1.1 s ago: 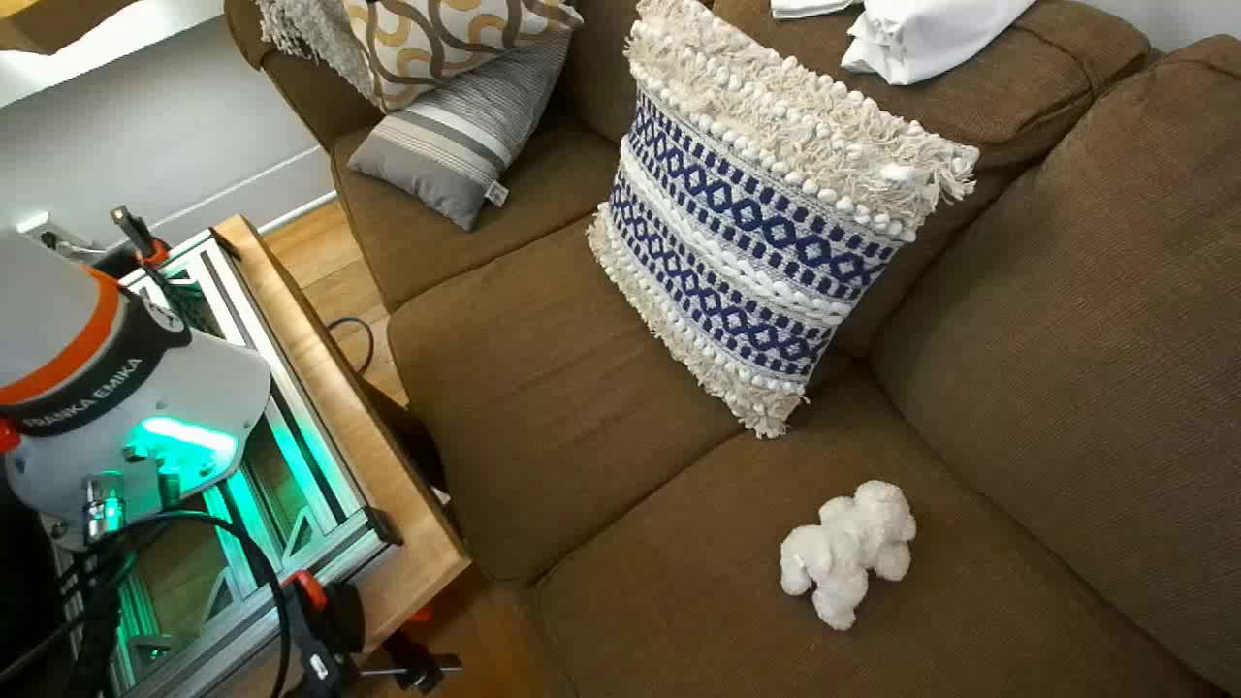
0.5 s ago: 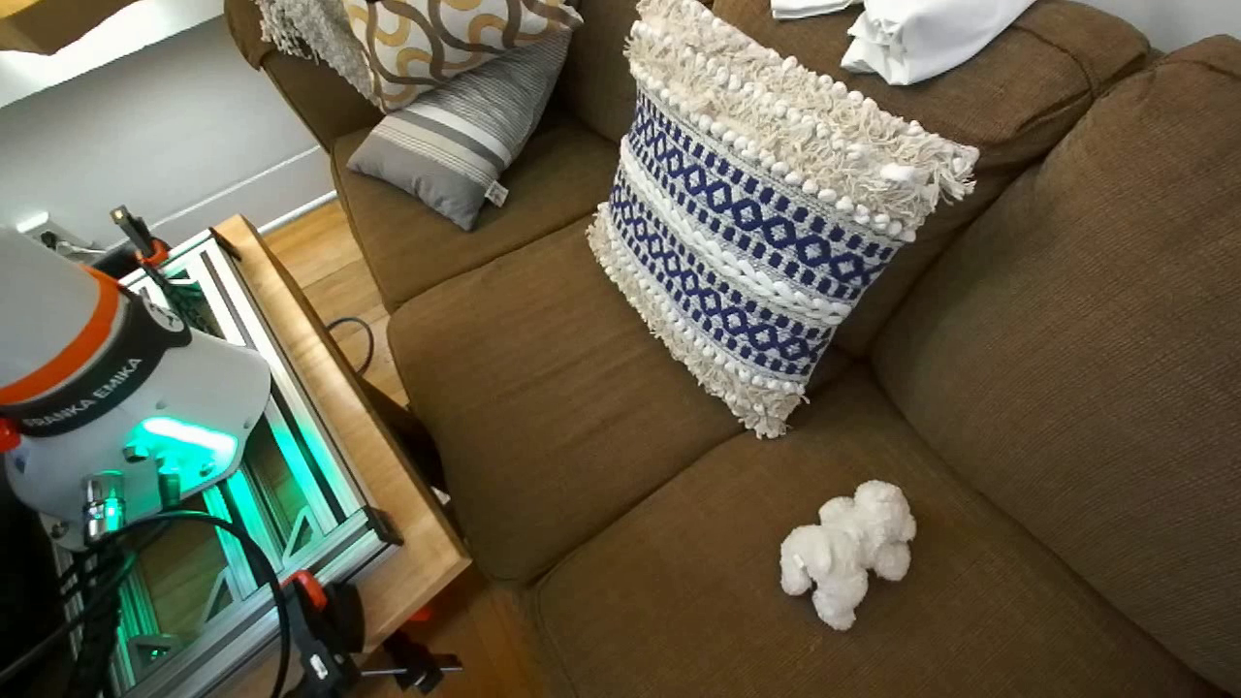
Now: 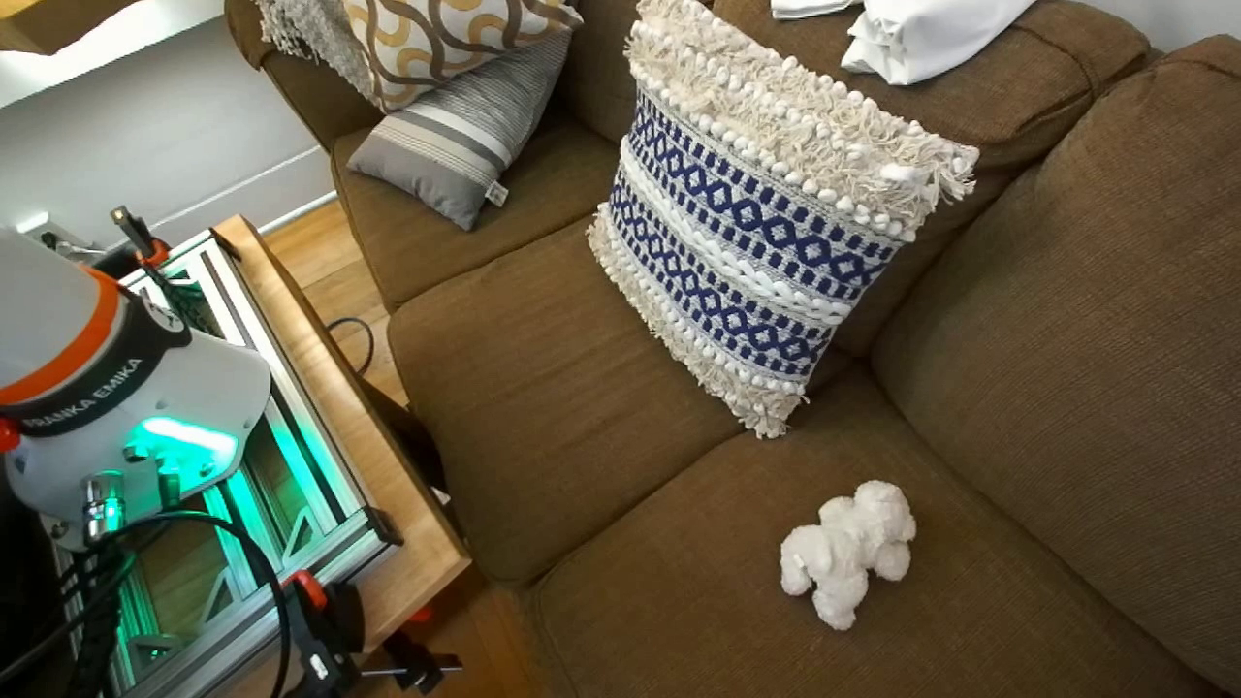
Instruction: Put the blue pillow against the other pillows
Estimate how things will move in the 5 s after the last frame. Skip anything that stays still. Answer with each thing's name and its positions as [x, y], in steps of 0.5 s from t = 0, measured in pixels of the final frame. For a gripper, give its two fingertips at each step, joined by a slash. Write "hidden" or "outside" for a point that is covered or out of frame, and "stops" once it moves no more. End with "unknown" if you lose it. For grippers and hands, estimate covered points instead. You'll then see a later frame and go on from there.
blue and white patterned pillow: [754, 211] [754, 211] [754, 211] [754, 211] [754, 211] [754, 211] [754, 211] [754, 211] [752, 209] [738, 196] [686, 165]
black robot gripper: outside outside outside outside [741, 56]/[808, 4] [743, 82]/[806, 30] [745, 107]/[804, 56] [749, 124]/[797, 80] [752, 112]/[773, 90] [726, 100]/[742, 82] [660, 73]/[671, 55]

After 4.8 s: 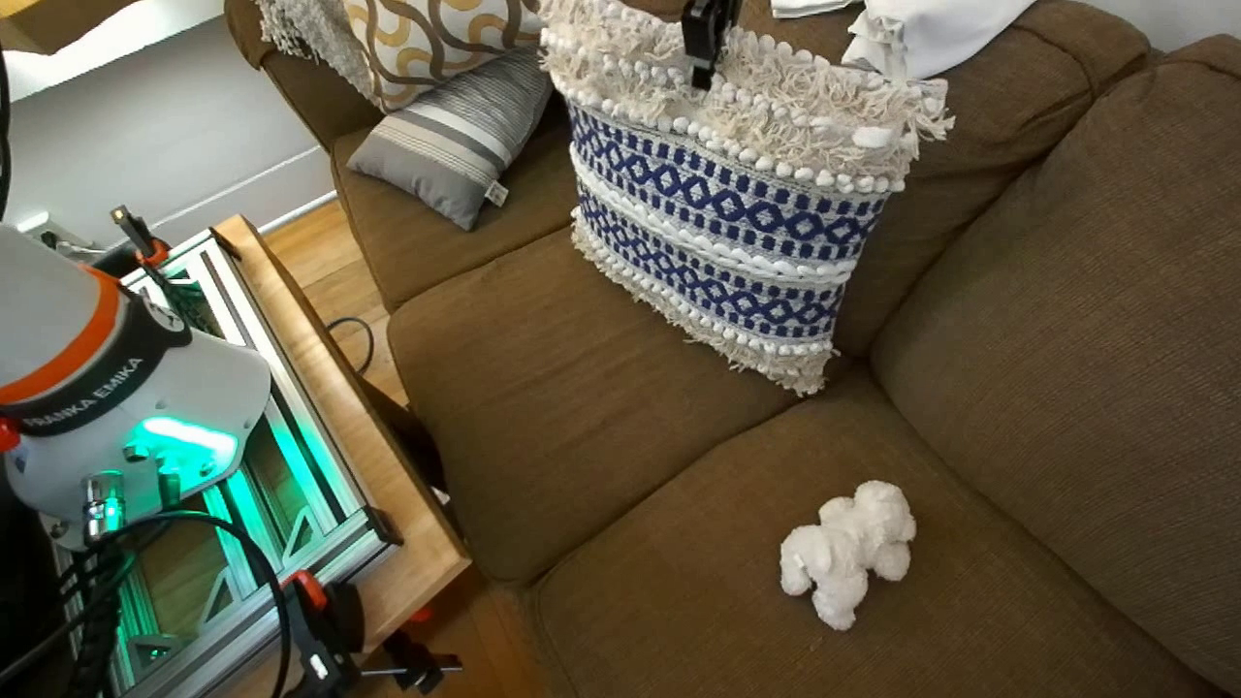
blue and white patterned pillow: [725, 180] [631, 136] [547, 68] [486, 22] [471, 18] [461, 21] [455, 48] [477, 72] [480, 78] stops
black robot gripper: [700, 87]/[714, 70] [620, 58]/[628, 41] outside outside outside outside outside outside outside outside outside

